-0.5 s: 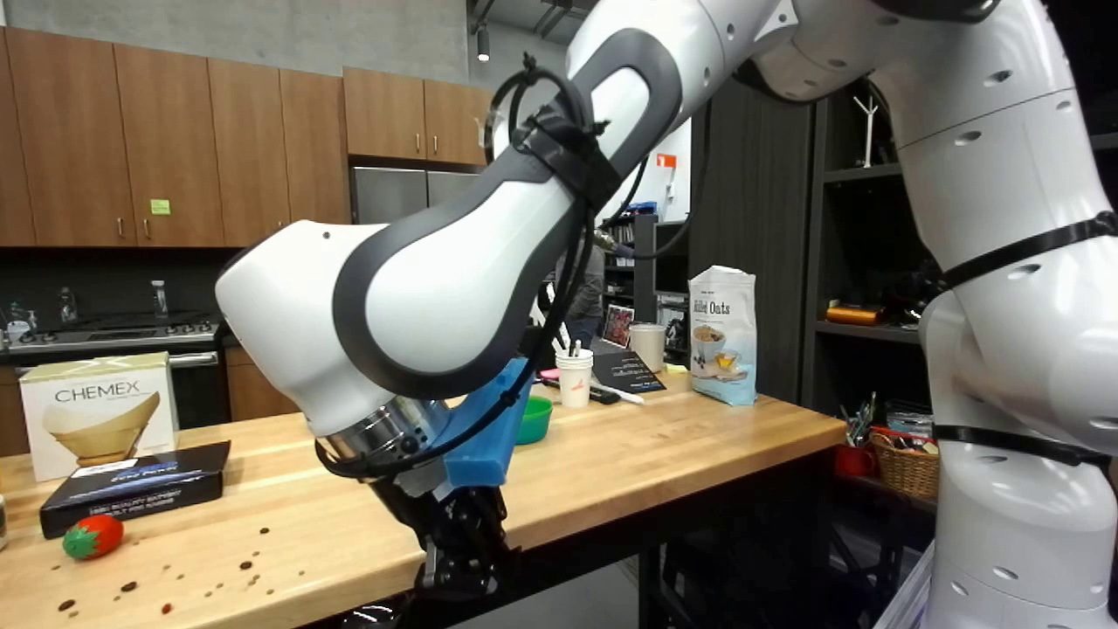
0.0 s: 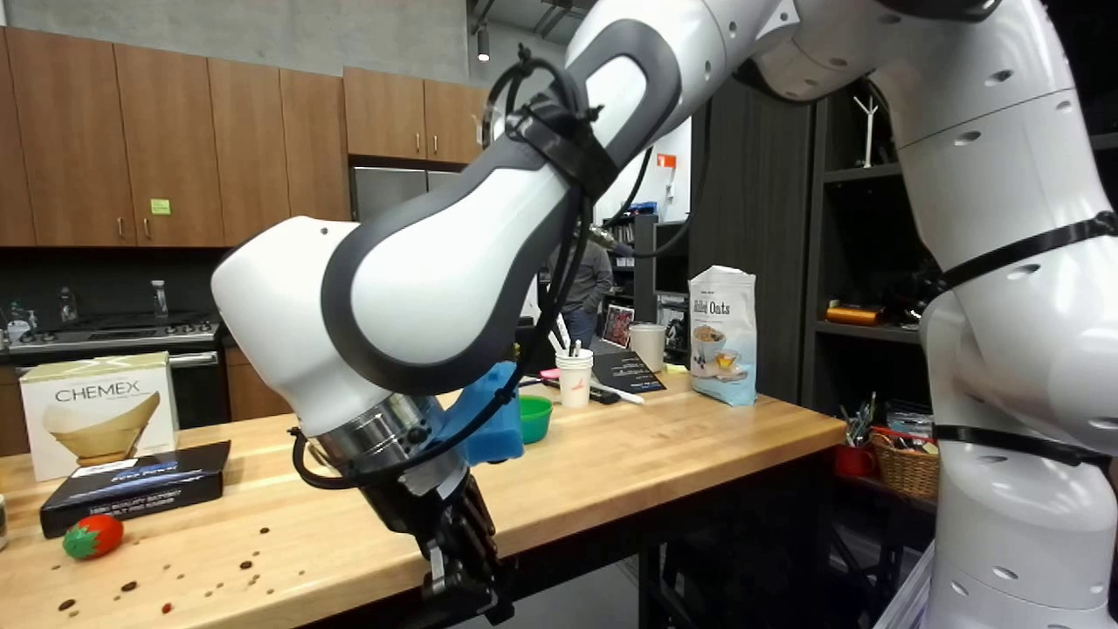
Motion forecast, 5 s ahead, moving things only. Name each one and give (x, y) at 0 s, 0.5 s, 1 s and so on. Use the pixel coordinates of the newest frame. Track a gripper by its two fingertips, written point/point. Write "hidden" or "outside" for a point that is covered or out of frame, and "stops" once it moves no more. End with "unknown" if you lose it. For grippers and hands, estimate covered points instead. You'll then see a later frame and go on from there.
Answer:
black slotted spoon: (425, 620) (410, 614) (395, 608) (371, 611) (355, 613) (361, 622) (346, 624) (327, 610) (315, 585) (324, 566) (354, 559)
gripper: (503, 596)/(502, 617) (502, 586)/(503, 606) (490, 565)/(490, 584) (467, 572)/(465, 592) (465, 588)/(461, 610) (463, 609)/outside (436, 612)/outside (421, 586)/(419, 606) (421, 583)/(415, 605) (428, 583)/(417, 604) (448, 592)/(432, 613)

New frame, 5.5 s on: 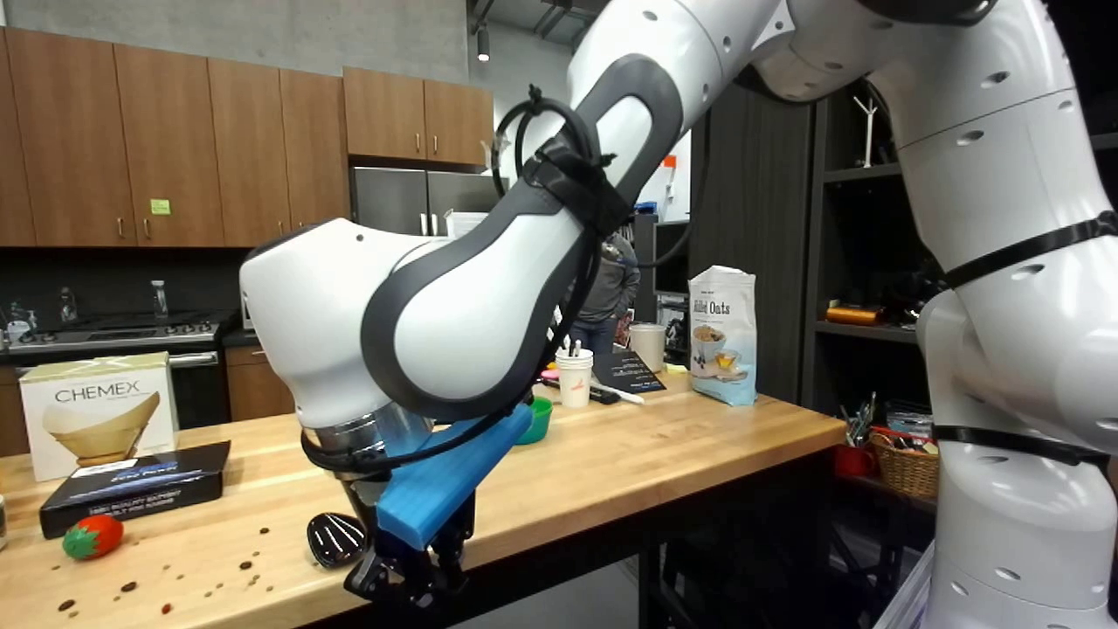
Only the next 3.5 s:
black slotted spoon: (362, 557) (343, 570) (339, 568) (332, 550) hidden hidden hidden hidden
gripper: (455, 591)/(439, 612) (443, 607)/outside (441, 603)/(425, 625) (424, 585)/(407, 604) (419, 581)/(400, 597) stops

